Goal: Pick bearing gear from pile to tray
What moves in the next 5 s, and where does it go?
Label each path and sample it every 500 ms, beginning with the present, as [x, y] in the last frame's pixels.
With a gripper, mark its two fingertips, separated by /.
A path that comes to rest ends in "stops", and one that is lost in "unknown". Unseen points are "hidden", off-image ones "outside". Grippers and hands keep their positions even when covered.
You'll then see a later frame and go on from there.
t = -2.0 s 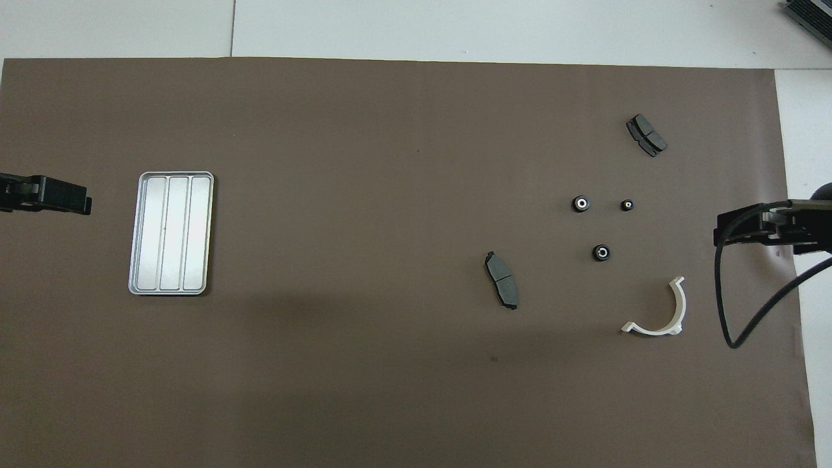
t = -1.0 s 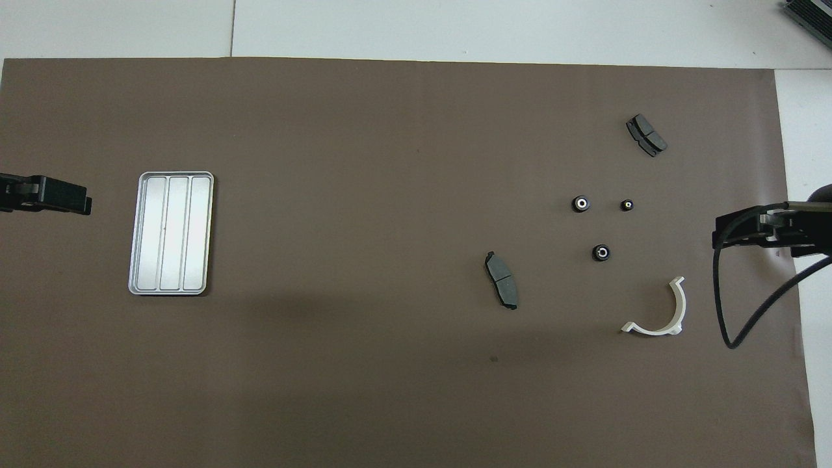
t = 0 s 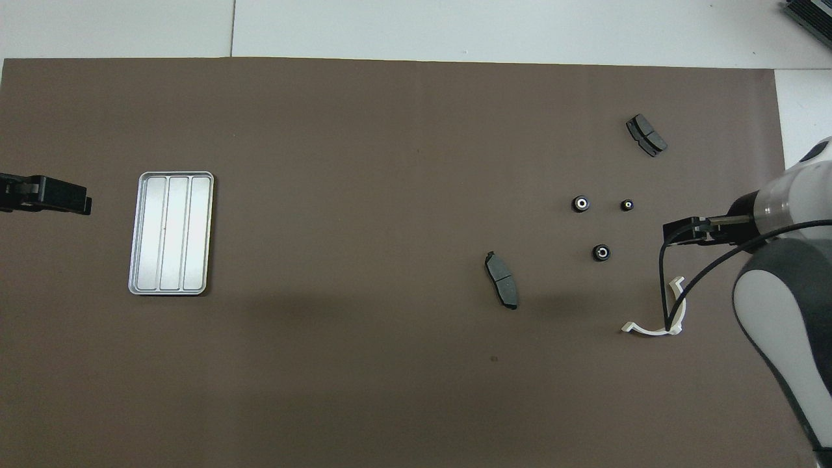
robot's right gripper: [729, 237]/[669, 238] [689, 235]/[636, 240] [654, 234]/[608, 241] [637, 238]/[594, 250] [624, 242]/[583, 256] [618, 245]/[586, 256] [614, 247]/[589, 255] [611, 247]/[596, 252] [608, 247]/[593, 252] [607, 229]/[590, 232] [562, 221]/[543, 222]

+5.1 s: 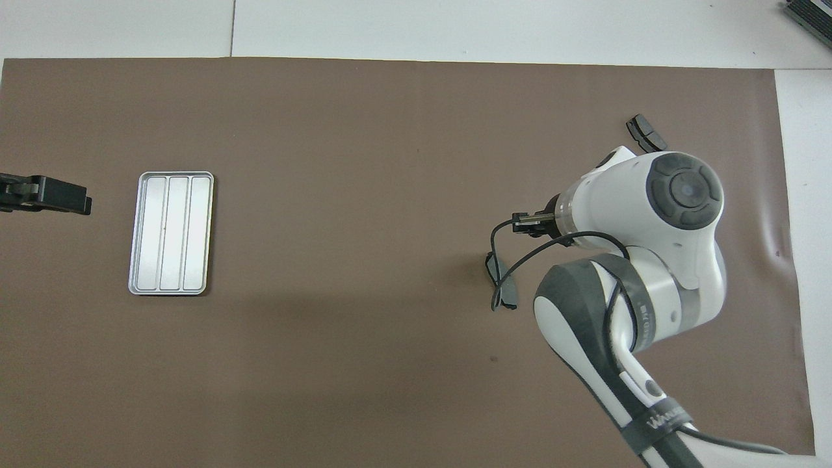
robot's left gripper: [81, 205]/[7, 203] [83, 205]/[8, 202] [83, 205]/[9, 202] [82, 204]/[7, 202] [80, 204]/[5, 202] [90, 198]/[16, 200] [176, 197]/[106, 202] [288, 191]/[227, 201] [369, 221]/[314, 230] [415, 251]/[367, 258] [416, 262]/[372, 269]
robot's right gripper: [544, 226]/[525, 227] [460, 248]/[442, 247] [420, 271]/[402, 269] [413, 277]/[396, 276] [415, 279]/[394, 277] [428, 272]/[383, 267] [507, 217]/[459, 211] [598, 189]/[551, 195] [604, 195]/[560, 204] [601, 201]/[573, 208] [598, 207]/[572, 213]

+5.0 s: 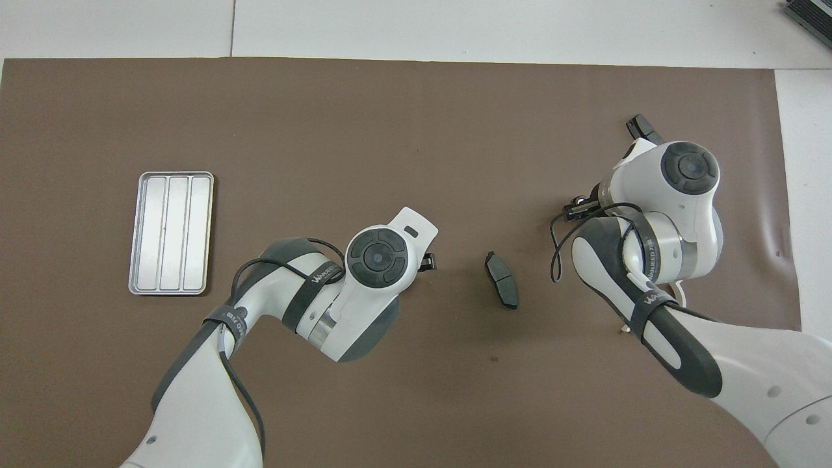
black bearing gear: hidden hidden hidden hidden hidden hidden [280, 213] [191, 210] [181, 217] stops
robot's left gripper: [416, 263]/[372, 270] [419, 270]/[375, 276] [419, 272]/[376, 278] [410, 274]/[386, 277] [406, 274]/[390, 277] [394, 257]/[377, 260] [284, 203]/[267, 205] [198, 202]/[181, 201] [183, 210]/[162, 208] [193, 209]/[165, 207] [230, 205]/[203, 203]
robot's right gripper: [598, 207]/[573, 213] [597, 204]/[572, 210] [599, 204]/[575, 210] [597, 205]/[575, 210] [591, 206]/[575, 208] [592, 196]/[576, 198] [575, 195]/[557, 194] [493, 219]/[474, 217] [418, 250]/[401, 247] [406, 262]/[390, 259] [412, 265]/[392, 262]

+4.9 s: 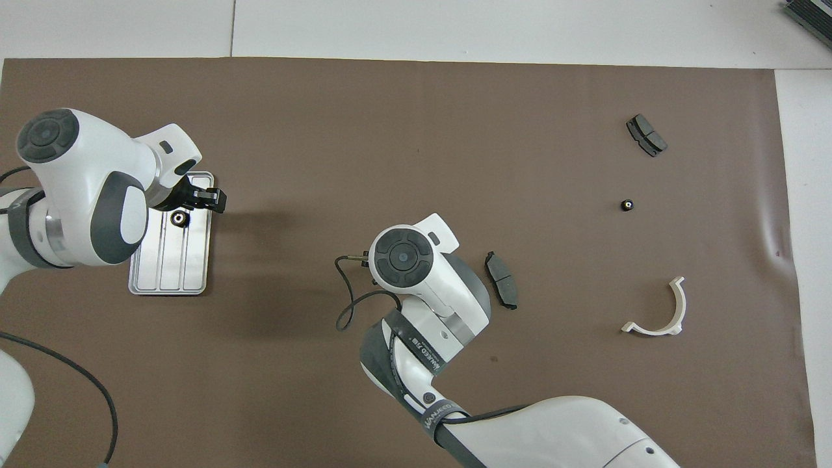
robot's left gripper: [219, 205]/[192, 203] [284, 209]/[256, 210] [349, 227]/[322, 230] [399, 241]/[373, 246] [411, 245]/[387, 250] [409, 250]/[385, 255] [412, 257]/[389, 262] [411, 259]/[392, 263] [408, 258]/[392, 262] [355, 219]/[338, 222] [258, 205]/[240, 206]
robot's right gripper: [410, 265]/[394, 263] [425, 265]/[381, 258] [498, 213]/[449, 205] [602, 179]/[551, 180] [654, 182]/[608, 192] [652, 192]/[609, 203] [649, 202]/[618, 211] [642, 207]/[619, 213] [639, 207]/[620, 213] stops

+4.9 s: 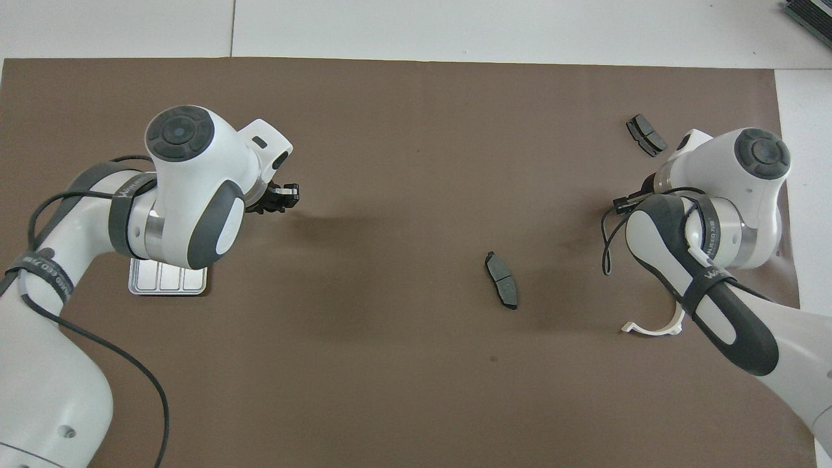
robot's left gripper: [276, 205]/[258, 206] [171, 216]/[154, 213] [145, 238]/[129, 234] [153, 245]/[136, 242] [162, 244]/[132, 237] [220, 234]/[188, 230] [277, 236]/[246, 236] [321, 233]/[289, 234] [367, 228]/[338, 232] [399, 238]/[372, 241] [402, 241]/[379, 244]
robot's right gripper: [636, 203]/[620, 208] [630, 204]/[619, 207] [620, 192]/[609, 194] [571, 189]/[559, 189] [483, 215]/[470, 214] [406, 245]/[394, 243] [395, 252]/[383, 250] [410, 254]/[371, 245] [480, 207]/[431, 197] [565, 176]/[512, 171] [635, 166]/[579, 160]

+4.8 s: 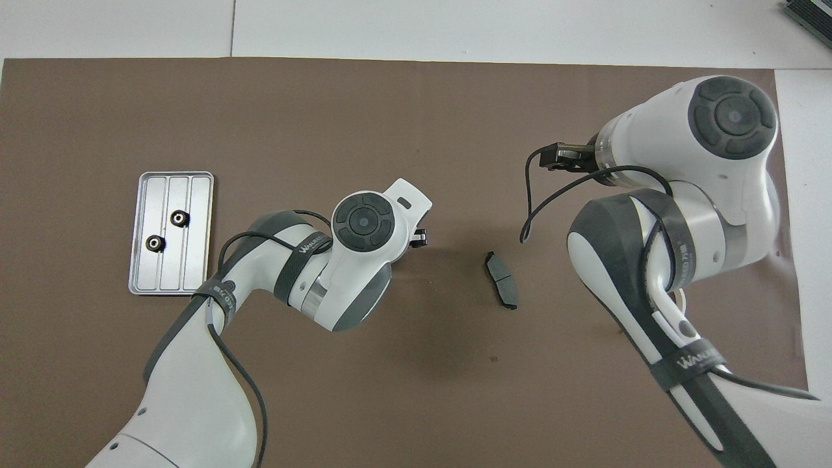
robot's left gripper: [402, 241]/[378, 244] [400, 243]/[378, 246] [395, 245]/[380, 247] [393, 245]/[381, 247] [366, 226]/[355, 228] [292, 211]/[280, 212] [204, 219]/[193, 218] [167, 233]/[156, 231] [174, 250]/[163, 247] [179, 252]/[166, 249] [183, 250]/[160, 245]
robot's right gripper: [611, 170]/[556, 163] [682, 166]/[623, 158] [733, 178]/[667, 171] [791, 193]/[720, 187] [787, 207]/[717, 200] stops

